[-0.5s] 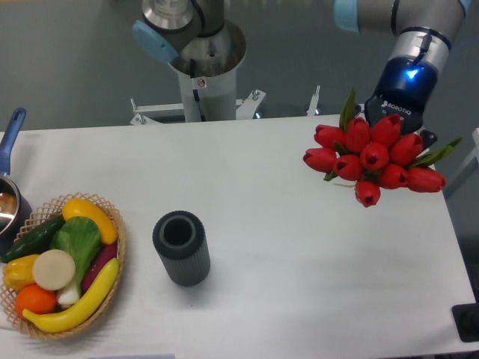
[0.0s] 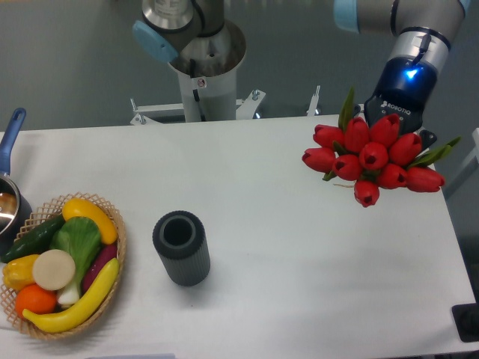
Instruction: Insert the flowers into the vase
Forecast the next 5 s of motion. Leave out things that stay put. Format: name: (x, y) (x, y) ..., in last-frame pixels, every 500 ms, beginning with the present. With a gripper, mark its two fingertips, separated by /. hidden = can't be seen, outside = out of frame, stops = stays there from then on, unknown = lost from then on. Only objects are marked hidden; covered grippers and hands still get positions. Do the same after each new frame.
red tulip bouquet: (373, 158) (359, 165) (345, 172) (302, 172) (242, 146) (175, 139) (142, 147) (142, 165) (148, 188) (169, 209) (177, 219)
gripper: (374, 185)/(351, 175) (370, 187)/(347, 177) (353, 196)/(331, 186) (316, 209)/(295, 196) (252, 188)/(234, 172) (189, 182)/(174, 164) (153, 190)/(140, 171) (154, 204)/(141, 185) (156, 220)/(144, 201) (171, 233)/(159, 215) (182, 241)/(169, 222)

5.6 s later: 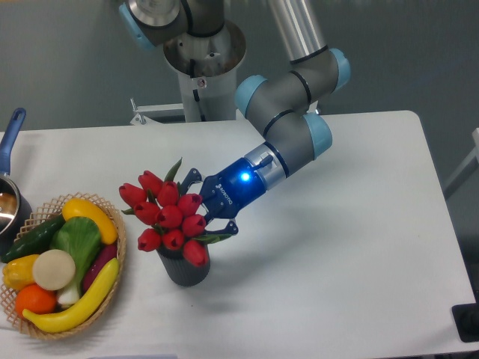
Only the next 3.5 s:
red tulip bouquet: (171, 219) (176, 217) (182, 215) stops
gripper: (175, 239)/(163, 221) (180, 245)/(165, 222) (192, 252)/(170, 221) (199, 248)/(170, 209) (226, 222)/(193, 190) (336, 183)/(291, 167) (418, 135)/(365, 130) (405, 98)/(367, 80)

